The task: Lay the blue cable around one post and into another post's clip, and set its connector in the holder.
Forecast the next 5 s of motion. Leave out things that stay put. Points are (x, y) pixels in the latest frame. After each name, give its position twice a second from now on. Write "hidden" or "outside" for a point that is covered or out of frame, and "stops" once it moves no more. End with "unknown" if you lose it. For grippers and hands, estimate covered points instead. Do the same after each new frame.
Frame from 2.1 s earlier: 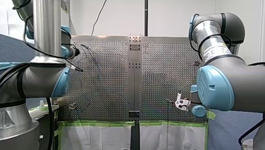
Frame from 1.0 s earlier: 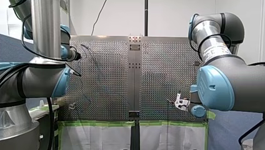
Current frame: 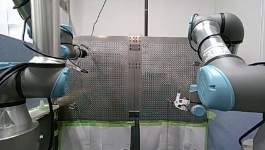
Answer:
robot's left gripper: (85, 54) (83, 49) (83, 48) (80, 49) (77, 50) (74, 45) (75, 40) (75, 44) (75, 49) (80, 51) (81, 53)

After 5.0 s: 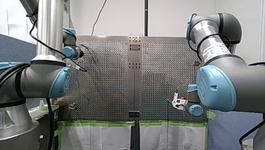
robot's left gripper: (81, 54) (82, 55) (82, 54) (84, 53) (84, 52) (85, 49) (74, 44) (67, 35) (65, 32) (64, 27) (64, 21)

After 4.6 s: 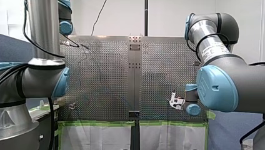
robot's left gripper: (64, 26) (64, 21) (68, 27) (71, 31) (74, 36) (74, 34) (76, 36) (77, 33) (77, 33) stops

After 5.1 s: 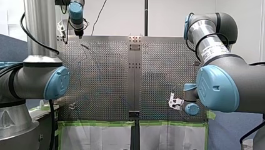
robot's left gripper: (80, 34) (86, 35) (93, 33) (100, 48) (104, 63) (108, 76) (117, 83) (126, 91) (134, 100) (139, 110) (137, 105)
robot's right gripper: (179, 102) (179, 102) (181, 103) (181, 104) (182, 107) (182, 107) (182, 106) (182, 106) stops

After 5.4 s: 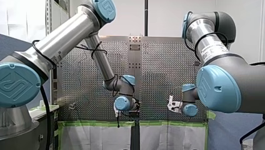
robot's left gripper: (138, 104) (140, 112) (140, 117) (140, 119) (139, 117) (138, 121) (138, 119) (138, 118) (137, 118) (138, 118) (140, 120)

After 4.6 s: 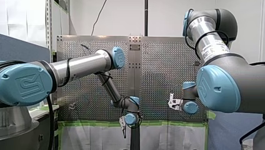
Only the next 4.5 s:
thin blue cable: (106, 94) (107, 93) (110, 92) (112, 91) (114, 90) (116, 90) stops
robot's left gripper: (138, 118) (140, 120) (146, 115) (150, 113) (153, 113) (156, 107) (157, 105) (155, 105) (154, 105) (153, 105)
robot's right gripper: (180, 103) (184, 104) (187, 103) (189, 102) (192, 102) (193, 95) (193, 95) (193, 94) (193, 95) (196, 97)

